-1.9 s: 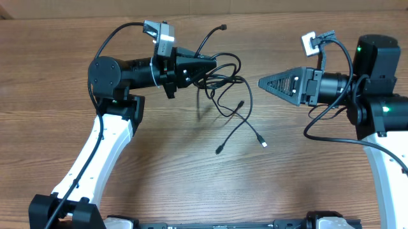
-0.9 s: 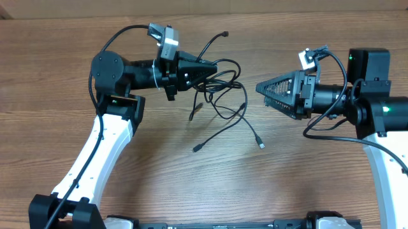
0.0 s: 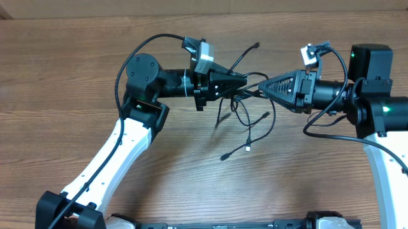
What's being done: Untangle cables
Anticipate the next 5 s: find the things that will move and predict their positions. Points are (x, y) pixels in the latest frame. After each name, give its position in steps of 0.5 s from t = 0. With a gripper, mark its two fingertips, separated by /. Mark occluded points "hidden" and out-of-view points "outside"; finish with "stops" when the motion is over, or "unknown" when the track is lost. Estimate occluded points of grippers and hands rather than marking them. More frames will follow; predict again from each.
tangled black cables: (245, 102) (254, 102) (263, 99) (258, 98) (254, 98) (250, 100) (251, 105) (258, 102) (259, 103) (258, 107) (258, 109)
robot's left gripper: (246, 81)/(246, 81) (263, 88)/(263, 88) (266, 85)/(266, 85) (248, 70)/(248, 70) (233, 67)/(233, 67) (223, 65)/(234, 73) (216, 52)/(235, 75) (236, 73)/(243, 105) (244, 82)/(251, 109) (247, 86)/(250, 96) (255, 95)/(258, 106)
robot's right gripper: (261, 87)/(264, 92) (262, 85)/(266, 90) (265, 91)/(265, 91) (261, 88)/(261, 88) (261, 90)/(261, 90) (262, 91)/(262, 91) (261, 84)/(261, 84) (267, 74)/(267, 74) (264, 78)/(264, 78) stops

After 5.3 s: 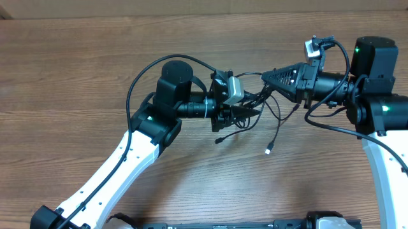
tangled black cables: (259, 108) (261, 111) (258, 114) (255, 123) (239, 99) (237, 103) (246, 108) (250, 111) (253, 114) (256, 114) (260, 110)
robot's left gripper: (257, 100)/(259, 112) (261, 104)/(263, 116) (266, 107)/(266, 107) (266, 93)/(266, 93) (249, 64)/(249, 65) (247, 61)/(247, 62) (270, 73)/(270, 73) (268, 66)/(269, 66) (264, 76)/(270, 82) (265, 105)/(265, 119) (262, 110)/(262, 129)
robot's right gripper: (264, 79)/(264, 79) (263, 80)/(263, 80) (262, 81)/(262, 81) (264, 74)/(278, 88) (269, 78)/(289, 91) (258, 91)/(274, 84) (260, 97)/(265, 86) (258, 97)/(258, 97) (264, 84)/(264, 84) (273, 73)/(273, 73) (276, 61)/(276, 61)

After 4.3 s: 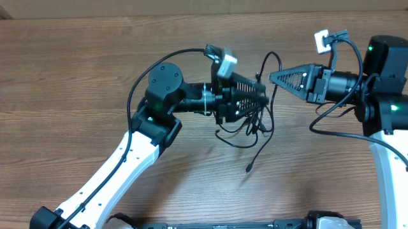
tangled black cables: (255, 116) (258, 112) (262, 107) (265, 103) (254, 116) (244, 128) (241, 132) (242, 128) (242, 128) (234, 132) (228, 134)
robot's left gripper: (266, 93)/(268, 104) (262, 111)/(262, 128) (265, 113)/(265, 133) (266, 115)/(265, 132) (259, 107)/(259, 123) (233, 92)/(233, 106) (226, 88)/(227, 103) (226, 88)/(227, 103) (211, 75)/(214, 90) stops
robot's right gripper: (272, 77)/(272, 77) (275, 65)/(275, 65) (277, 57)/(277, 57) (277, 59)/(277, 59) (255, 92)/(255, 92) (232, 106)/(236, 108) (233, 94)/(251, 104) (261, 81)/(282, 97) (255, 94)/(278, 109) (220, 110)/(243, 120) (212, 114)/(236, 122)

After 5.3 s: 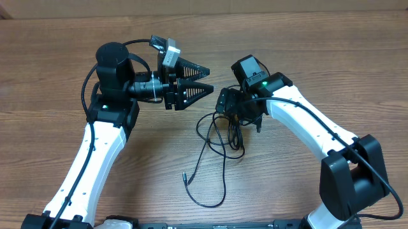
tangled black cables: (224, 136) (224, 136) (224, 136) (223, 136) (223, 135) (225, 134) (233, 120) (239, 99) (235, 90) (243, 88) (250, 91)
robot's left gripper: (209, 73)/(213, 89) (209, 73)/(213, 89) (206, 76)/(210, 90) (205, 75)/(210, 89) (205, 74)/(210, 89) (205, 74)/(210, 89) (205, 76)/(210, 89) (220, 90)/(223, 102) (226, 95)/(229, 106) (229, 77)/(235, 89) (247, 83)/(259, 100)
robot's right gripper: (218, 108)/(243, 117) (222, 106)/(247, 115) (238, 102)/(261, 114) (234, 119)/(258, 123) (224, 116)/(246, 120) (226, 132)/(238, 133) (242, 130)/(242, 130) (251, 74)/(251, 74) (242, 73)/(242, 73) (259, 73)/(259, 73) (263, 78)/(263, 78)

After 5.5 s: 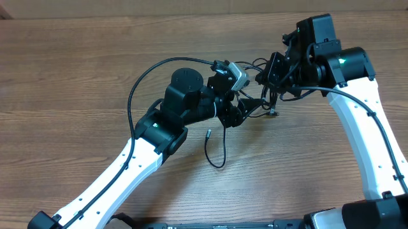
tangled black cables: (250, 93) (245, 94) (243, 93) (241, 91) (240, 90) (238, 91) (238, 91) (241, 93) (241, 91) (239, 84) (241, 79)
robot's left gripper: (250, 84)/(263, 101) (248, 85)/(262, 101) (245, 85)/(259, 100) (246, 86)/(259, 101) (254, 94)/(265, 111) (257, 97)/(259, 100) (259, 97)/(259, 98) (263, 103)/(263, 103) (254, 97)/(254, 98) (255, 96)/(255, 96) (263, 98)/(263, 98)
robot's right gripper: (258, 80)/(258, 80) (244, 85)/(244, 85) (241, 82)/(241, 82) (241, 78)/(241, 78) (235, 78)/(235, 78) (235, 78)/(235, 78) (236, 76)/(240, 77) (262, 59)/(277, 70) (272, 69)/(283, 80) (264, 77)/(271, 87) (257, 83)/(263, 91)

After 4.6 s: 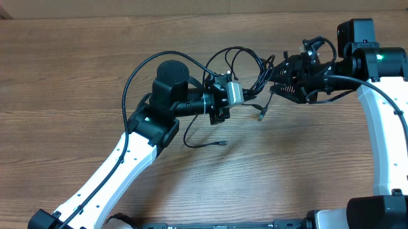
tangled black cables: (239, 83) (241, 79) (243, 78) (244, 79) (246, 79) (245, 84) (242, 91) (245, 94) (247, 99) (246, 103) (244, 95)
robot's left gripper: (255, 95)/(255, 95) (264, 97)/(264, 98) (263, 96)/(263, 96) (264, 98)/(264, 98) (269, 98)/(270, 99) (268, 91)/(268, 91) (264, 82)/(269, 89) (264, 82)/(268, 87) (265, 84)/(265, 84) (272, 87)/(272, 87) (278, 95)/(278, 96)
robot's right gripper: (264, 79)/(270, 89) (257, 84)/(262, 91) (258, 88)/(261, 92) (258, 89)/(261, 93) (261, 92)/(261, 92) (261, 91)/(261, 91) (261, 93)/(261, 93) (261, 93)/(261, 93) (261, 93)/(261, 93) (260, 84)/(260, 84) (255, 72)/(255, 72)

